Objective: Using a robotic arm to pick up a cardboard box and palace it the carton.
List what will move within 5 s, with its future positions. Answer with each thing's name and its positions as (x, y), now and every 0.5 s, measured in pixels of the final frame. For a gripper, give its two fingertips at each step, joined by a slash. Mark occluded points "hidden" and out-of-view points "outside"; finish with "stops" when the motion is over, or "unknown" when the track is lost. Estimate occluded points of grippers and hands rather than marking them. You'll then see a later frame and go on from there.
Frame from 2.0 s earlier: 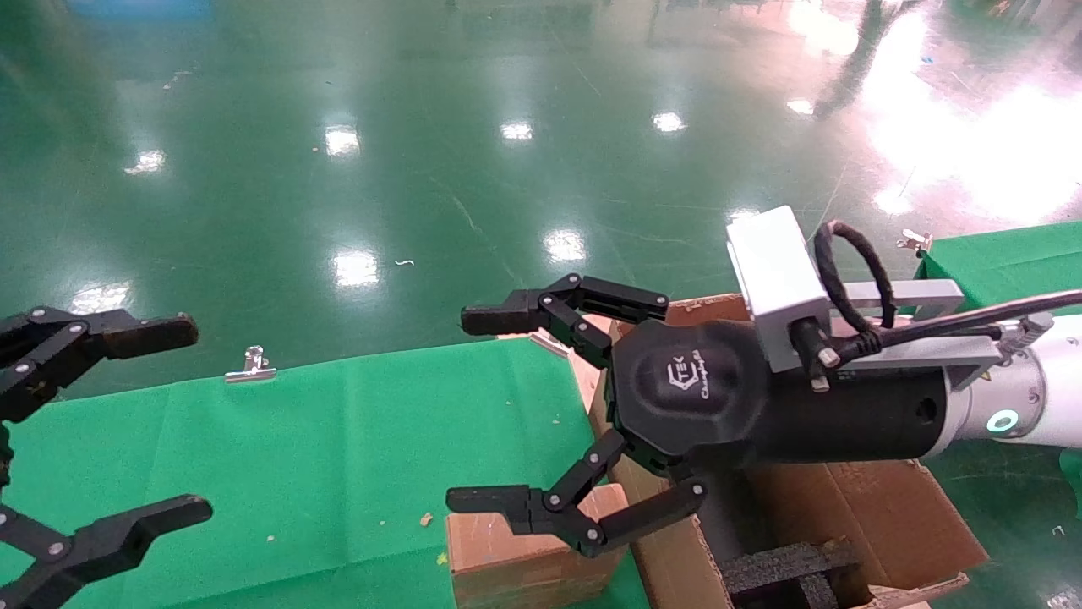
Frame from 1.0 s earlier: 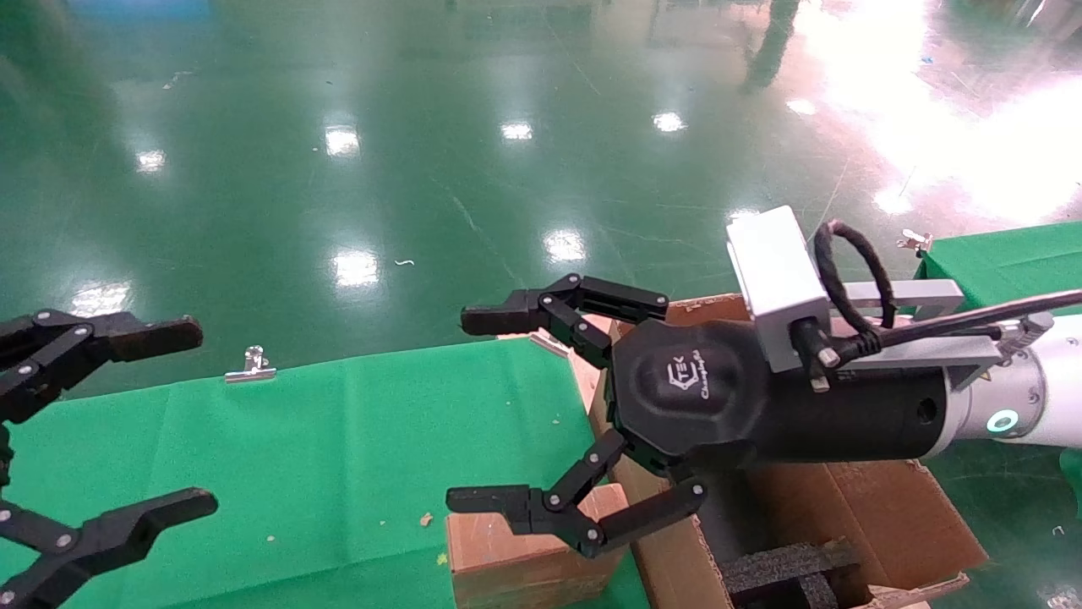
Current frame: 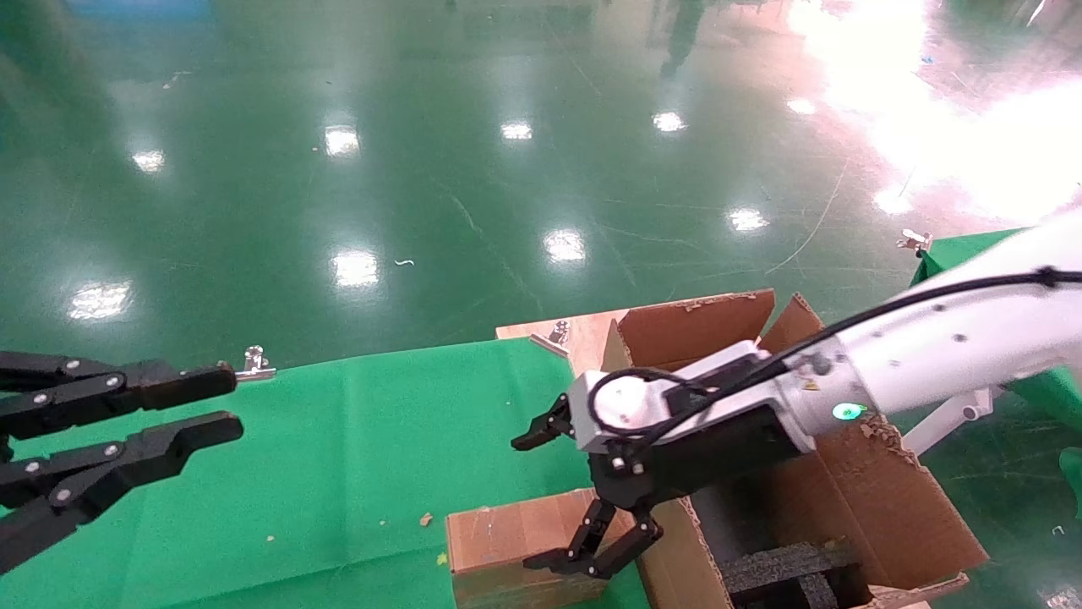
small cardboard box: (538, 552) (538, 552) (538, 552) (538, 552) (539, 554) (536, 542) (521, 455) (516, 359) (673, 291) (820, 337) (852, 363)
robot's left gripper: (97, 467)/(93, 410) (100, 445)/(99, 429) (100, 441)/(100, 432) (98, 460)/(95, 415) (78, 509)/(71, 383) (57, 538)/(51, 369) stops
robot's right gripper: (530, 553)/(519, 458) (545, 573)/(520, 488) (559, 572)/(524, 496) (557, 571)/(523, 498) (547, 563)/(524, 513) (533, 539)/(523, 516) (515, 454)/(507, 433) (532, 352)/(525, 329) (680, 288)/(678, 267) (816, 314)/(819, 295) (856, 328)/(865, 318)

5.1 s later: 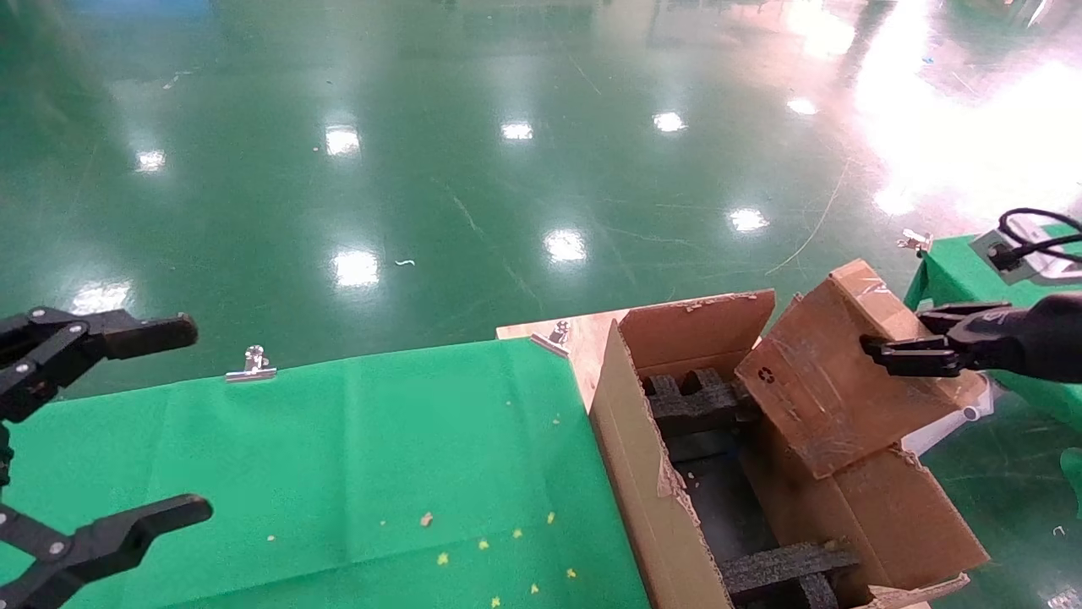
small cardboard box: (859, 369) (854, 411) (850, 408) (834, 425) (827, 428) (814, 437) (806, 455) (801, 469) (796, 472) (793, 472) (786, 483)
robot's right gripper: (859, 334)/(869, 325) (868, 367)/(879, 362) (862, 375)/(874, 371) (843, 390)/(855, 386) (830, 392)/(842, 389) (814, 403)/(824, 400) (800, 422)/(810, 419) (787, 445)/(796, 441) (779, 453)/(788, 450) (776, 452)/(789, 447) (769, 447)/(795, 437)

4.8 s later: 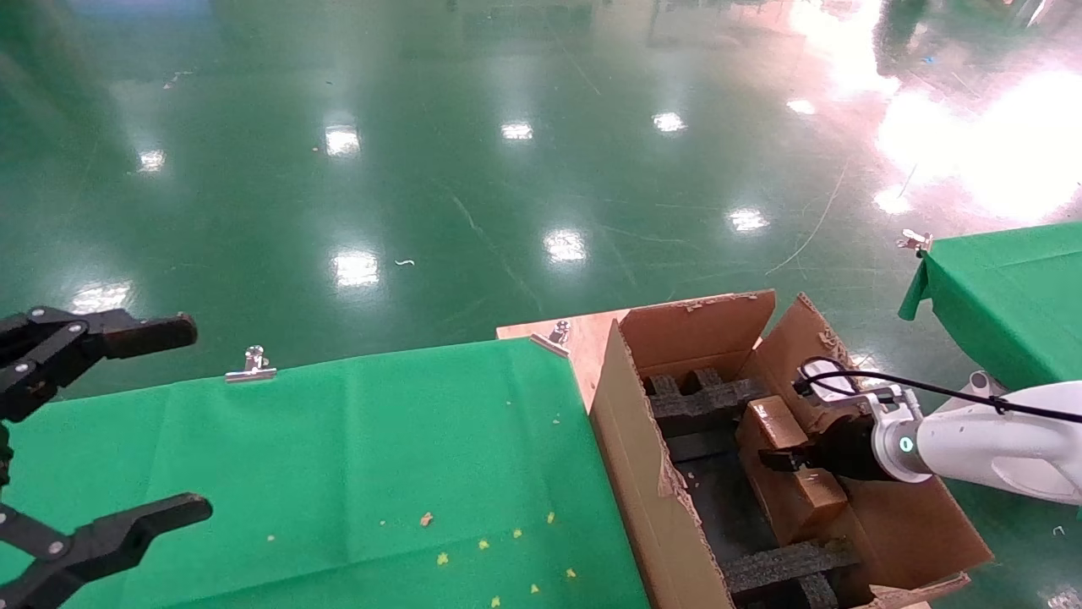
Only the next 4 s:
small cardboard box: (791, 472) (779, 501) stops
robot's right gripper: (771, 449)/(791, 441) (766, 441)/(802, 426) (737, 364)/(782, 342) (669, 314)/(715, 282) (629, 314)/(674, 278) (555, 334)/(593, 281) (490, 374)/(520, 294) (460, 439)/(477, 318) (466, 485)/(473, 338)

